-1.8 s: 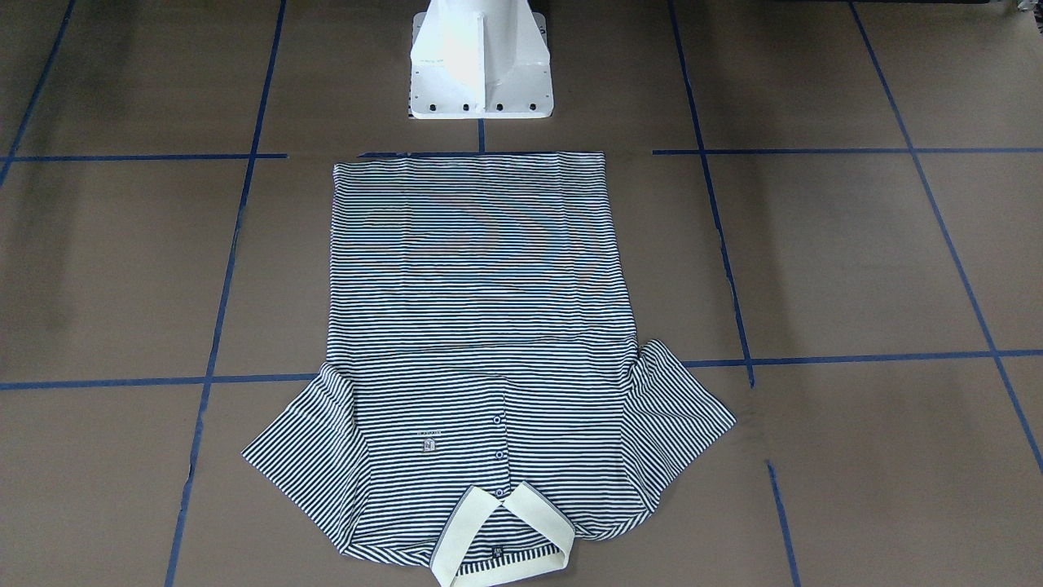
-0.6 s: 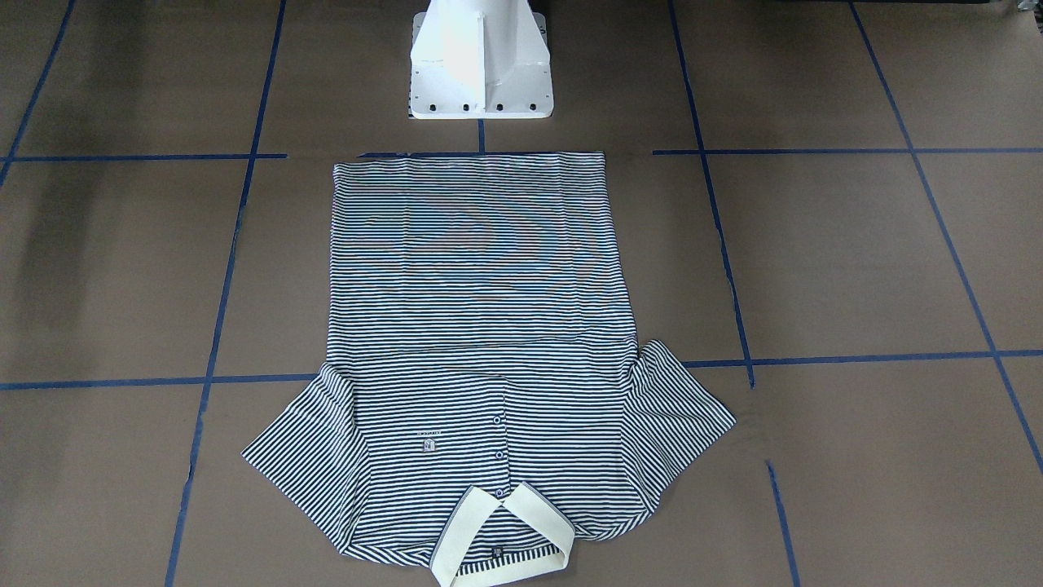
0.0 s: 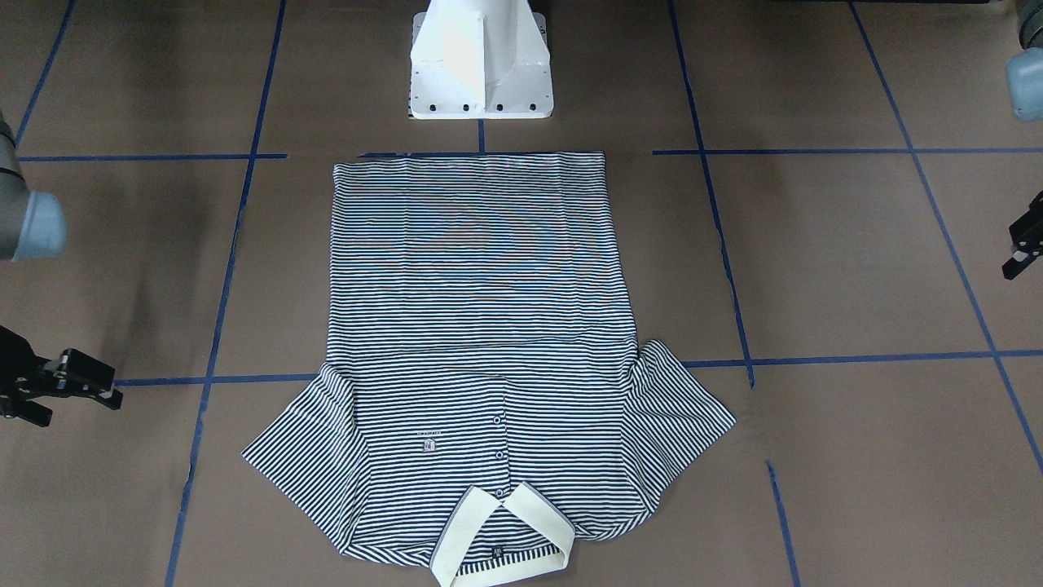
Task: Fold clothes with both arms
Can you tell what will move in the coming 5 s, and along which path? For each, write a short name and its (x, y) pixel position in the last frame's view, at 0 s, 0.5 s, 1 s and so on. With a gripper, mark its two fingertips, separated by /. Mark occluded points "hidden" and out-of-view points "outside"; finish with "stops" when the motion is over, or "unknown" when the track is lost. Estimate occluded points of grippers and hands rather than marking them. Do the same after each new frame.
robot's left gripper: outside/(1013, 274) (1019, 321)/(944, 298) (985, 323)/(913, 302) (984, 322)/(913, 302) (985, 322)/(913, 302) (985, 323)/(913, 302) (985, 322)/(913, 302) (985, 322)/(914, 301) (985, 323)/(914, 303) (922, 344)/(852, 330) (800, 368)/(740, 364)
robot's right gripper: (111, 402)/(46, 418) (263, 425)/(200, 435) (287, 439)/(225, 448) (285, 455)/(226, 463) (280, 458)/(236, 464) (267, 460)/(259, 462) (307, 459)/(305, 459) (410, 436)/(408, 436) (437, 448)/(433, 449) (431, 397)/(379, 408) (327, 277)/(258, 285)

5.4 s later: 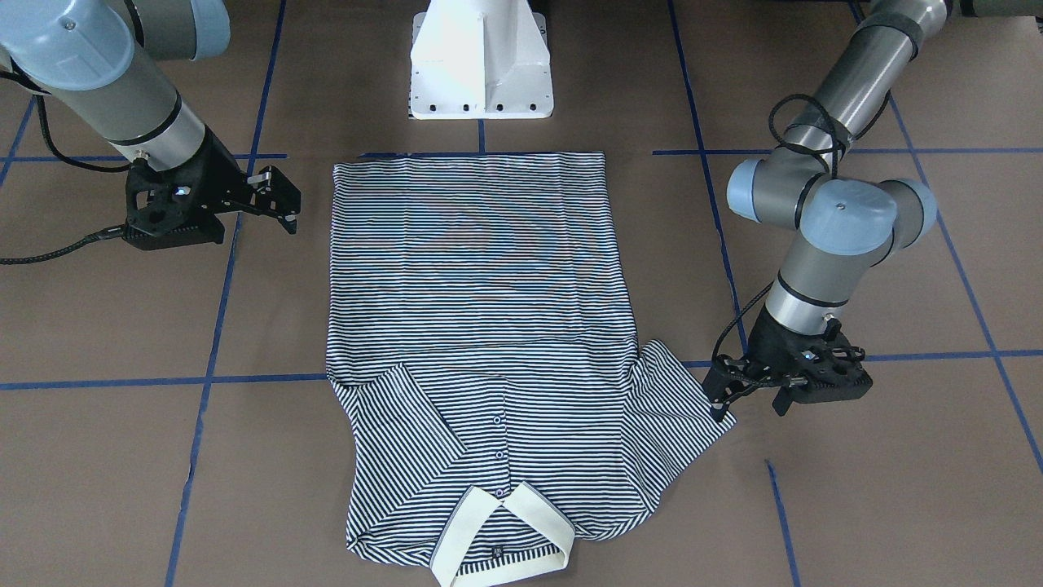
robot's left gripper: (774, 411)/(716, 416) (748, 418)/(695, 425) (745, 418)/(698, 425) (729, 424)/(705, 427) (686, 423)/(685, 423) (580, 421)/(579, 422) (566, 435)/(558, 437) (568, 385)/(515, 394) (595, 277)/(540, 279) (622, 210)/(567, 210) (630, 203)/(575, 203)
robot's right gripper: (293, 230)/(226, 239) (302, 220)/(237, 230) (315, 218)/(251, 226) (316, 217)/(252, 225) (314, 219)/(250, 227) (311, 220)/(247, 228) (310, 222)/(246, 228) (322, 220)/(259, 225) (351, 193)/(291, 195) (360, 184)/(305, 186) (352, 185)/(299, 186)

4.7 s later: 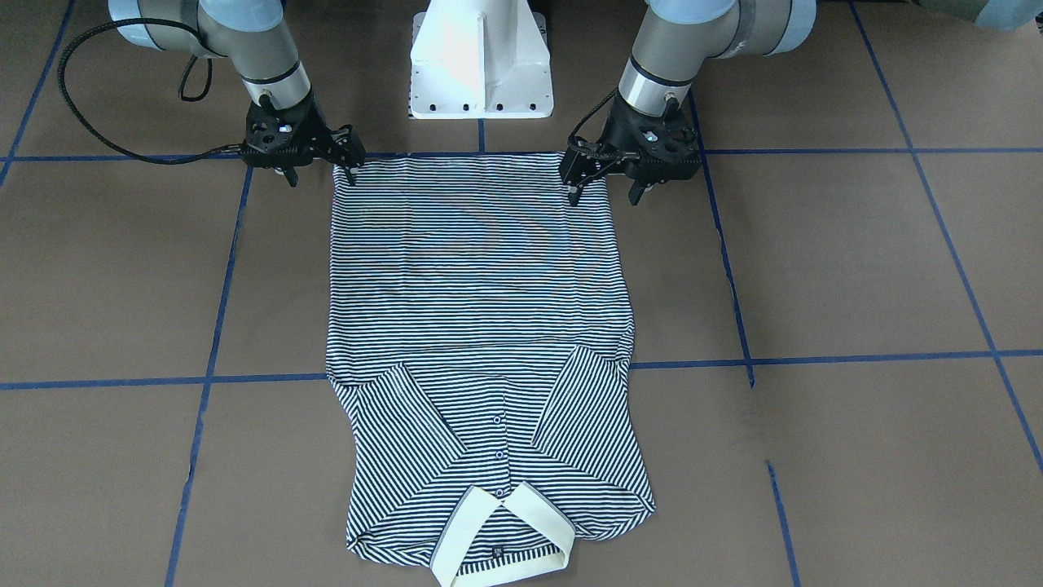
robot's left gripper: (629, 203)/(573, 204) (630, 203)/(575, 203) (629, 202)/(573, 202) (626, 202)/(571, 201) (627, 202)/(571, 202) (627, 203)/(572, 203) (622, 188)/(570, 193) (599, 141)/(556, 157) (600, 140)/(561, 158) (610, 144)/(572, 162) (607, 144)/(571, 161)
robot's right gripper: (353, 184)/(299, 185) (356, 182)/(304, 182) (364, 172)/(313, 172) (363, 171)/(318, 171) (354, 172)/(333, 172) (345, 172)/(343, 172) (348, 170)/(346, 170) (352, 170)/(350, 170) (360, 169)/(358, 169) stops

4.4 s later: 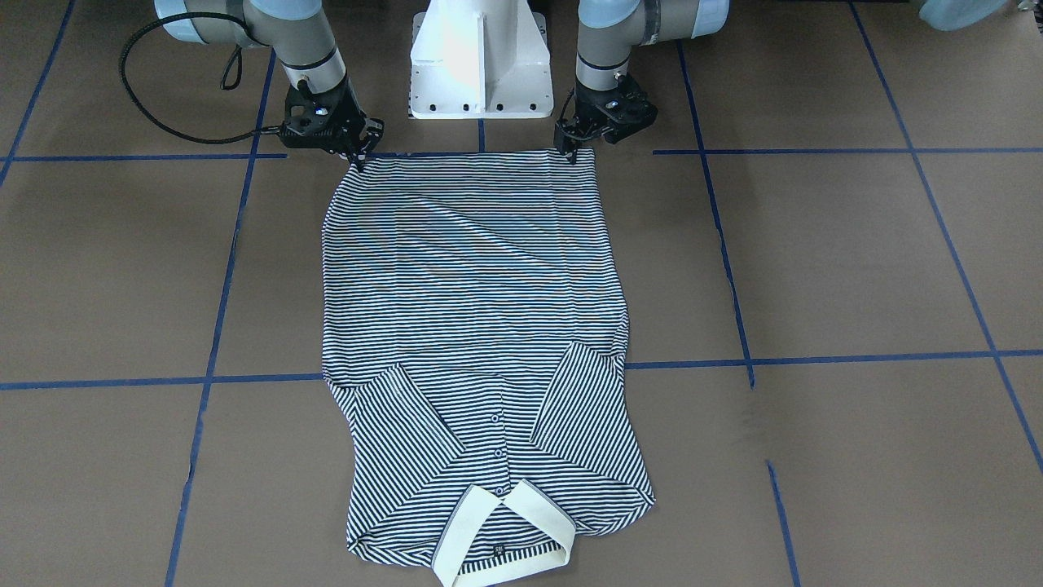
striped polo shirt with white collar: (482, 362) (482, 362) (482, 362) (482, 361) (482, 358) (480, 321) (478, 271) (482, 294) (486, 315) (489, 336) (489, 350)
robot's left gripper: (610, 144)/(572, 162) (607, 144)/(571, 161) (599, 149)/(575, 160) (590, 154)/(584, 157) (584, 146)/(584, 146) (587, 113)/(587, 114) (594, 48)/(593, 48) (604, 79)/(603, 79) (630, 123)/(629, 124) (647, 221)/(646, 221) (662, 321)/(661, 321)
robot's right gripper: (361, 169)/(360, 169) (361, 169)/(359, 169) (361, 168)/(359, 168) (360, 168)/(359, 168) (358, 164)/(356, 164) (347, 120)/(345, 120) (334, 76)/(332, 76) (350, 126)/(348, 127) (329, 209)/(327, 209) (342, 293)/(340, 294) (352, 388)/(350, 388)

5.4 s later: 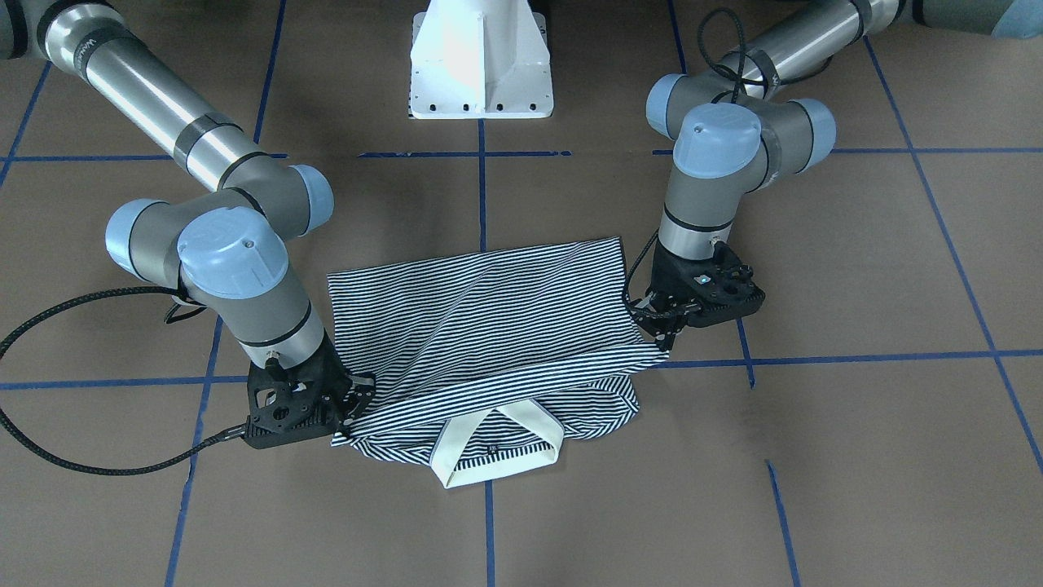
striped polo shirt with white collar: (487, 355) (487, 355) (487, 356) (486, 356) (486, 357) (486, 357) (479, 350) (463, 334) (447, 318) (434, 296) (423, 271)
robot's left gripper: (663, 348)/(662, 348) (668, 353)/(667, 353) (657, 357)/(656, 357) (660, 360)/(657, 361) (675, 353)/(635, 364) (676, 339)/(619, 353) (675, 334)/(617, 348) (674, 333)/(616, 347) (673, 331)/(615, 344) (674, 327)/(616, 340) (669, 305)/(612, 315)
robot's right gripper: (346, 434)/(344, 434) (340, 443)/(338, 444) (351, 441)/(348, 442) (361, 435)/(357, 436) (375, 404)/(323, 418) (358, 321)/(301, 337) (367, 293)/(319, 306) (352, 296)/(341, 298) (332, 255)/(331, 255) (340, 147)/(339, 147) (363, 102)/(354, 105)

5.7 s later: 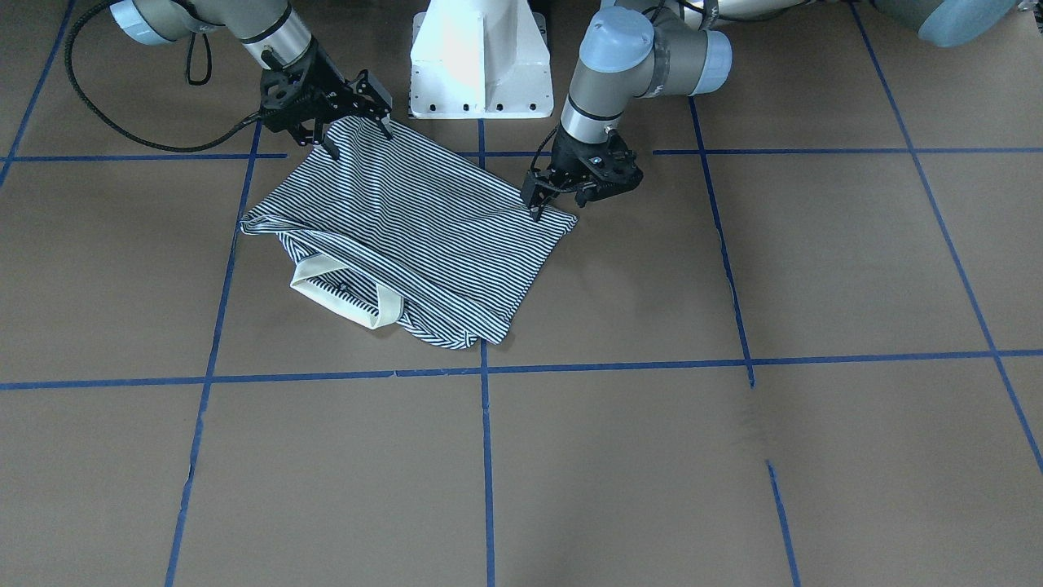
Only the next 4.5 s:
striped polo shirt with white collar: (407, 235) (407, 235) (407, 235) (420, 241) (437, 249) (453, 258) (479, 291) (497, 317) (512, 338) (512, 338)
robot's left gripper: (577, 206)/(535, 218) (576, 216)/(540, 228) (580, 225)/(547, 237) (575, 225)/(548, 235) (564, 230)/(563, 230) (604, 304)/(602, 304) (600, 425)/(598, 426) (603, 470)/(590, 472) (652, 445)/(591, 456) (695, 330)/(631, 337)
robot's right gripper: (390, 139)/(341, 158) (385, 148)/(335, 167) (385, 148)/(335, 166) (385, 147)/(335, 166) (385, 146)/(335, 165) (382, 148)/(332, 167) (379, 154)/(328, 172) (377, 158)/(326, 175) (387, 174)/(334, 187) (447, 208)/(391, 215)

